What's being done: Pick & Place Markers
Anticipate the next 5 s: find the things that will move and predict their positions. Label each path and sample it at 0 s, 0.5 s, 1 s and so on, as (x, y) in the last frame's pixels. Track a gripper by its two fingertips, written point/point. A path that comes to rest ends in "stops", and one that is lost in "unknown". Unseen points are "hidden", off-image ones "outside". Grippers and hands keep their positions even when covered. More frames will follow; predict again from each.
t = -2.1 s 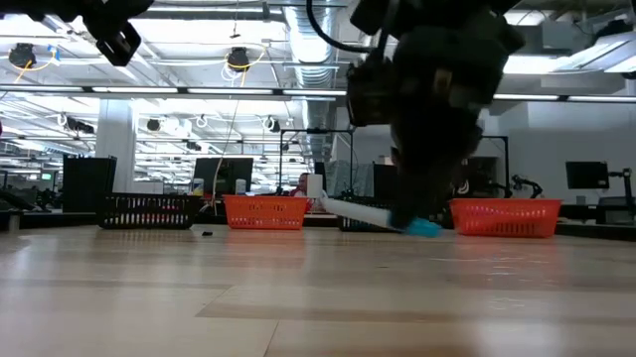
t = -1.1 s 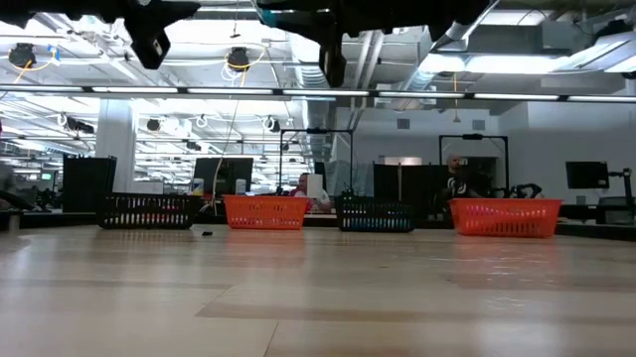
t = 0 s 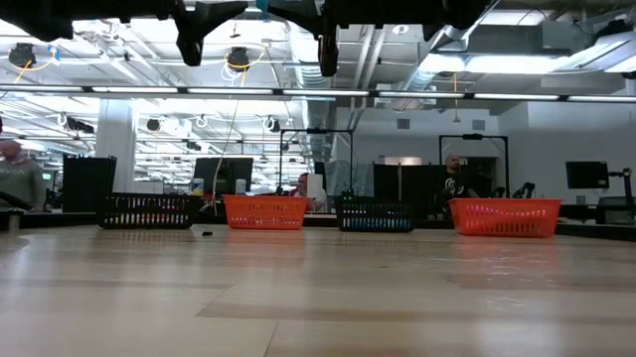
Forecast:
white marker with blue cap: (261, 0) (261, 0) hidden (229, 0) (229, 0) (230, 0) (230, 0) (208, 8) (190, 52) (176, 114) (174, 153)
robot's left gripper: (250, 4)/outside outside outside outside outside outside outside (231, 6)/(231, 1) (211, 48)/(211, 44) (192, 125)/(193, 123) (186, 158)/(187, 157)
robot's right gripper: outside/(262, 0) outside/(262, 2) outside outside outside/(232, 1) outside/(232, 4) outside/(234, 2) outside/(241, 17) outside/(246, 14) (267, 8)/(263, 28) (349, 15)/(347, 32)

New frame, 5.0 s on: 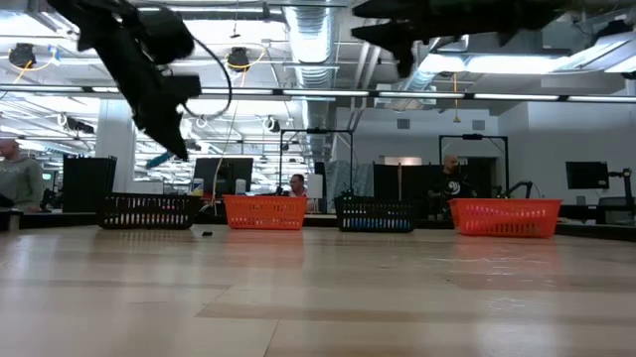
white marker with blue cap: (174, 153) (157, 201) hidden hidden hidden hidden hidden hidden hidden hidden hidden
robot's left gripper: (186, 158)/(187, 157) (159, 205)/(159, 206) (157, 211)/(157, 212) (162, 204)/(163, 205) (178, 135)/(184, 133) (178, 55)/(179, 42) (166, 3)/outside (163, 17)/outside (159, 41)/(145, 20) (171, 93)/(163, 77) (174, 104)/(167, 91)
robot's right gripper: (349, 15)/(347, 32) (407, 19)/(403, 36) (408, 33)/(405, 50) (408, 55)/(407, 72) (406, 50)/(405, 67) (425, 28)/(420, 45) (468, 1)/(461, 19) (489, 24)/(481, 41) (491, 55)/(483, 72) (487, 82)/(481, 96) (490, 101)/(484, 112)

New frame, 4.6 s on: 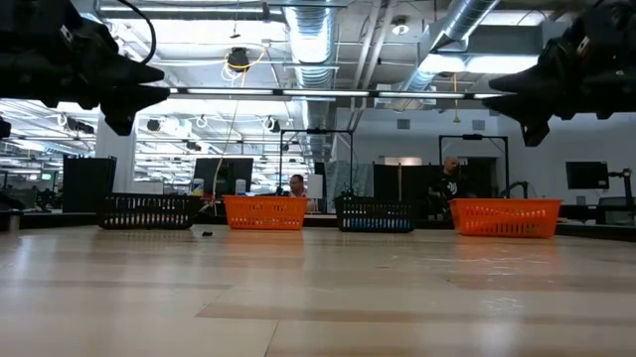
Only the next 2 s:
robot's left gripper: (171, 94)/(164, 78) (175, 115)/(168, 102) (169, 90)/(154, 74) (171, 83)/(160, 69) (169, 94)/(160, 82)
robot's right gripper: (487, 90)/(482, 104) (491, 103)/(484, 113) (492, 98)/(485, 108) (502, 89)/(491, 100) (501, 85)/(491, 97)

